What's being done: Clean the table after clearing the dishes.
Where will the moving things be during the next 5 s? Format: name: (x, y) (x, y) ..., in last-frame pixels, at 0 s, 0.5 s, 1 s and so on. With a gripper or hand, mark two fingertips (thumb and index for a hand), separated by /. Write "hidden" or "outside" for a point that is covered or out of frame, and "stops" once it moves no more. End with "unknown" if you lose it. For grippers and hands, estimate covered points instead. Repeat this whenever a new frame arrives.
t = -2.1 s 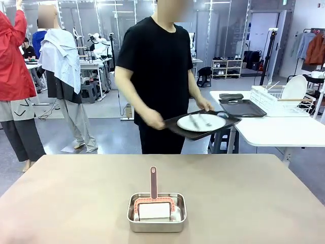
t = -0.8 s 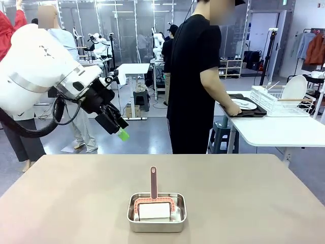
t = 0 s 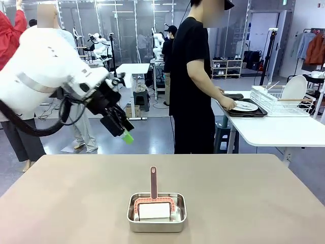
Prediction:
pink lint roller: (154, 198) (154, 198) (154, 198) (154, 199) (154, 199) (154, 199) (154, 199) (154, 199) (154, 199) (149, 174) (136, 163)
dark gray dishcloth: (232, 96) (232, 96) (229, 95) (227, 94) (228, 87) (237, 75) (242, 74) (244, 73) (243, 73) (233, 74) (228, 76)
metal utensil: (240, 107) (238, 106) (239, 106) (241, 99) (242, 90) (241, 79) (242, 76) (243, 74) (243, 74) (257, 74) (261, 82)
hand on the left: (236, 104)/(233, 108) (238, 102)/(238, 104) (235, 105)/(238, 106) (236, 98)/(236, 102) (241, 91)/(238, 96) (242, 81)/(240, 86) (238, 77)/(236, 82) (235, 75)/(233, 80) (234, 75)/(232, 79) (253, 71)/(253, 76) (257, 79)/(257, 84)
hand on the right: (222, 92)/(224, 94) outside (220, 97)/(223, 98) outside outside (231, 74)/(235, 76) (237, 71)/(240, 74) (241, 69)/(244, 72) (240, 69)/(243, 71) outside outside
robot's left gripper: (132, 142)/(134, 130) (152, 158)/(154, 148) (158, 170)/(160, 161) (156, 178)/(158, 172) (153, 180)/(155, 176) (154, 183)/(156, 179) (154, 188)/(156, 185) (154, 187)/(155, 186) (154, 186)/(154, 186) (153, 167)/(153, 166) (118, 143)/(115, 144)

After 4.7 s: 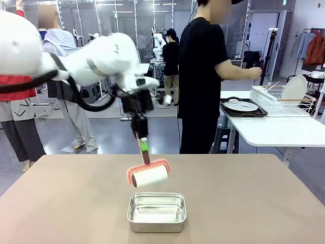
pink lint roller: (147, 165) (128, 162) (117, 159) (120, 161) (122, 167) (121, 171) (115, 173) (98, 173) (73, 171) (49, 171) (33, 167)
dark gray dishcloth: (229, 74) (227, 77) (228, 79) (234, 79) (237, 78) (236, 76) (232, 75) (225, 80) (221, 83) (223, 80) (231, 79)
metal utensil: (263, 74) (260, 88) (260, 98) stops
metal utensil: (241, 105) (241, 105) (241, 105) (242, 89) (243, 77) (244, 75) (239, 74) (251, 70) (263, 82) (265, 96) (265, 99)
hand on the left: (261, 70)/(261, 74) (255, 86)/(254, 90) (244, 99)/(244, 103) (239, 88)/(238, 92) (240, 75)/(238, 81) (239, 72)/(238, 77) (236, 73)/(235, 77) (248, 70)/(247, 74) (259, 77)/(258, 81) (247, 97)/(250, 100) (240, 102)/(241, 105)
robot's left gripper: (144, 150)/(143, 150) (108, 151)/(105, 151) (113, 147)/(110, 147) (112, 150)/(109, 152) (118, 157)/(115, 159) (115, 163)/(112, 165) (109, 164)/(106, 167) (92, 164)/(89, 167) (62, 163)/(59, 165) (42, 162)/(37, 163) (31, 161)/(26, 162)

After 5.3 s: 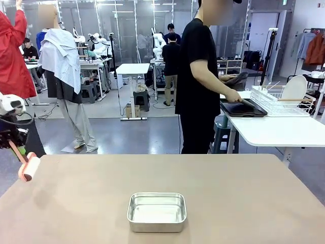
pink lint roller: (26, 163) (23, 155) (23, 153) (23, 154) (68, 127) (103, 159) (103, 165) (126, 174) (148, 185) (159, 202) (159, 201)
white plate: (241, 101) (242, 93) (246, 88) (250, 83) (254, 72) (289, 60) (288, 86) (287, 90) (286, 92) stops
dark gray dishcloth: (236, 80) (247, 89) (246, 89) (243, 86) (243, 76) (227, 82) (221, 86) (221, 85) (222, 85) (227, 91) (226, 94)
hand on the left: (241, 98)/(239, 102) (242, 88)/(237, 92) (243, 84)/(238, 88) (244, 81)/(239, 85) (252, 70)/(247, 76) (287, 58)/(284, 65) (291, 75)/(294, 79) (291, 82)/(295, 86) (275, 94)/(279, 99) (197, 126)/(201, 132) (205, 122)/(209, 127)
hand on the right: (236, 76)/(237, 79) (244, 84)/(247, 87) (242, 84)/(246, 87) (237, 81)/(243, 86) (241, 68)/(246, 67) outside outside outside outside outside (221, 91)/(219, 96)
robot's left gripper: (23, 155)/(18, 156) (17, 141)/(11, 141) (18, 143)/(12, 144) (18, 143)/(12, 143) (62, 114)/(58, 113) (98, 147)/(98, 143) (97, 154)/(99, 150) (130, 163)/(132, 159) (147, 172)/(150, 168) (159, 189)/(161, 186) (158, 186)/(160, 183)

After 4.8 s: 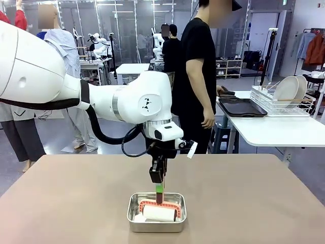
pink lint roller: (160, 204) (156, 197) stops
hand on the left: (203, 124)/(206, 129) (209, 121)/(212, 124) (207, 120)/(211, 123) (206, 119)/(210, 122) (176, 123)/(177, 126) (139, 129)/(137, 133) (131, 132)/(130, 137) (139, 142)/(139, 147) (138, 148)/(136, 153) (131, 149)/(129, 154) (125, 149)/(122, 154)
hand on the right: (223, 90)/(220, 95) (218, 93)/(217, 97) outside outside outside (190, 128)/(192, 132) (188, 134)/(191, 139) (191, 146)/(194, 150) (191, 151)/(193, 155) (186, 151)/(189, 155) (181, 151)/(184, 155)
robot's left gripper: (160, 191)/(162, 188) (156, 184)/(158, 182) (161, 191)/(162, 189) (158, 187)/(158, 185) (157, 186)/(158, 184) (153, 186)/(155, 178) (154, 179)/(155, 170) (153, 177)/(154, 167) (153, 178)/(155, 168) (152, 173)/(153, 164) (123, 127)/(118, 129)

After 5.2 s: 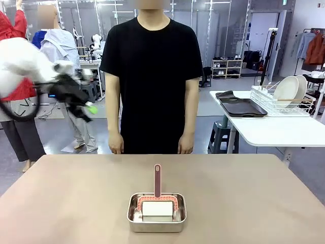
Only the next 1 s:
robot's left gripper: (94, 114)/(90, 122) outside outside

